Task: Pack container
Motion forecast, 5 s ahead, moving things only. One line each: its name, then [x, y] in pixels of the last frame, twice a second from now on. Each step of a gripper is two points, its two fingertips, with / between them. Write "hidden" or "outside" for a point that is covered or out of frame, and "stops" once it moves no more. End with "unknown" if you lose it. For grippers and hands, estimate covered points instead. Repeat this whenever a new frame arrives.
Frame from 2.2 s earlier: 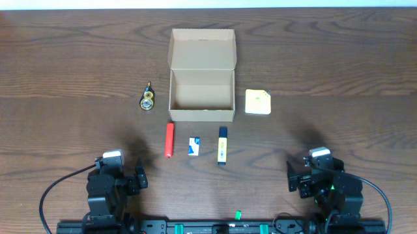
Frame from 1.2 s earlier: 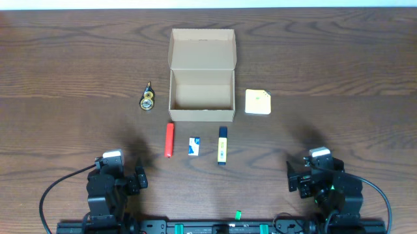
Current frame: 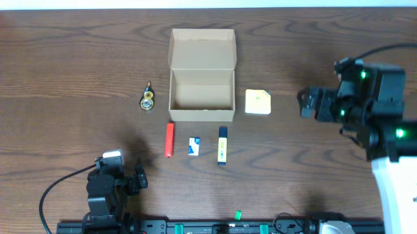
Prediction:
yellow notepad: [258, 102] [258, 102] [258, 102] [258, 102] [258, 102] [258, 102] [259, 101] [261, 103] [259, 86] [235, 72] [216, 67]
robot's right gripper: [298, 93]/[334, 96] [277, 79]/[311, 84] [254, 85]/[286, 87] [246, 81]/[277, 83] [247, 99]/[276, 100] [244, 104]/[272, 104] [248, 105]/[270, 106] [249, 106]/[272, 106] [251, 87]/[274, 89] [215, 80]/[238, 78] [203, 73]/[225, 71]

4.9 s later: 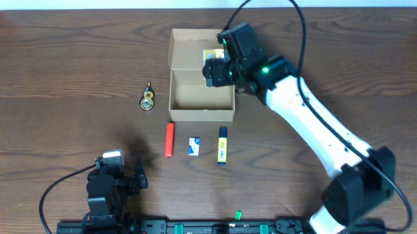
yellow notepad: [217, 64] [217, 79] [212, 95] [208, 102] stops
robot's right gripper: [204, 71]/[227, 69] [206, 89]/[228, 87] [201, 93]/[224, 90] [195, 92]/[222, 87] [206, 79]/[242, 74] [221, 112]/[256, 104] [239, 156]/[271, 155] [221, 157]/[252, 160] [219, 151]/[250, 157] [213, 143]/[242, 153] [216, 149]/[239, 157]

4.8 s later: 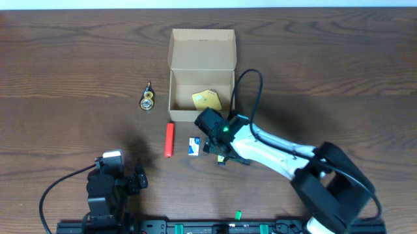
yellow highlighter with blue cap: [222, 146] [227, 146] [233, 153] [235, 144] hidden hidden hidden hidden hidden hidden [223, 101]
robot's right gripper: [215, 147]/[242, 156] [222, 151]/[233, 155] [231, 158]/[236, 160] [231, 147]/[236, 149] [219, 99]/[226, 100] [215, 86]/[222, 87] [214, 93]/[225, 93] [210, 84]/[222, 84] [209, 115]/[237, 111] [207, 157]/[232, 158] [179, 142]/[208, 147]

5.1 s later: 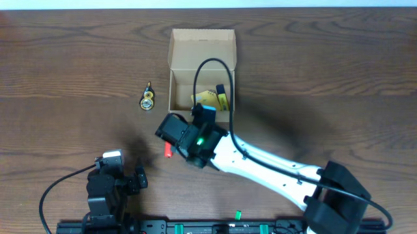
robot's right gripper: [182, 138]/[211, 144] [187, 141]/[212, 146] [187, 141]/[213, 150] [187, 147]/[212, 157] [185, 146]/[206, 155] [189, 148]/[201, 153] [193, 153]/[200, 156] [191, 150]/[198, 153] [198, 114]/[206, 116] [222, 80]/[230, 82] [219, 95]/[228, 96]

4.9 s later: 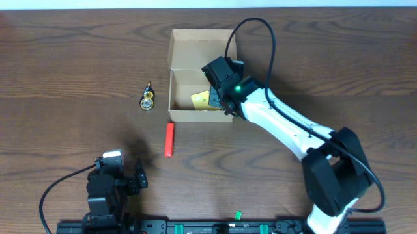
robot's left gripper: [106, 163]/[139, 160] [106, 163]/[139, 160] [106, 163]/[139, 160] [106, 163]/[139, 160] [106, 163]/[139, 160] [106, 163]/[139, 160] [106, 163]/[139, 160] [106, 163]/[139, 160] [106, 163]/[139, 158] [92, 141]/[127, 131] [104, 105]/[136, 97]
robot's right gripper: [220, 96]/[228, 97] [204, 92]/[233, 93] [184, 83]/[218, 76] [246, 106]/[283, 98] [278, 153]/[313, 145] [277, 147]/[312, 138] [290, 152]/[323, 151] stops

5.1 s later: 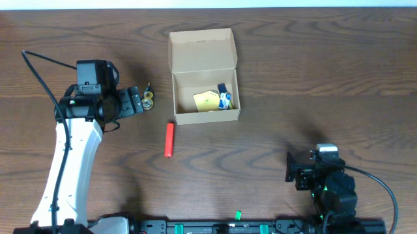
correction tape dispenser: [147, 98] [147, 98] [147, 98] [147, 98] [147, 98] [147, 98] [147, 98] [147, 98] [147, 98] [146, 92] [143, 81]
robot's left gripper: [107, 105]/[139, 98] [107, 101]/[139, 93] [104, 82]/[134, 72] [113, 86]/[141, 79] [126, 95]/[154, 90] [129, 101]/[156, 96] [128, 98]/[155, 97] [130, 98]/[156, 100] [134, 101]/[156, 103] [139, 103]/[150, 104] [137, 85]/[148, 86]

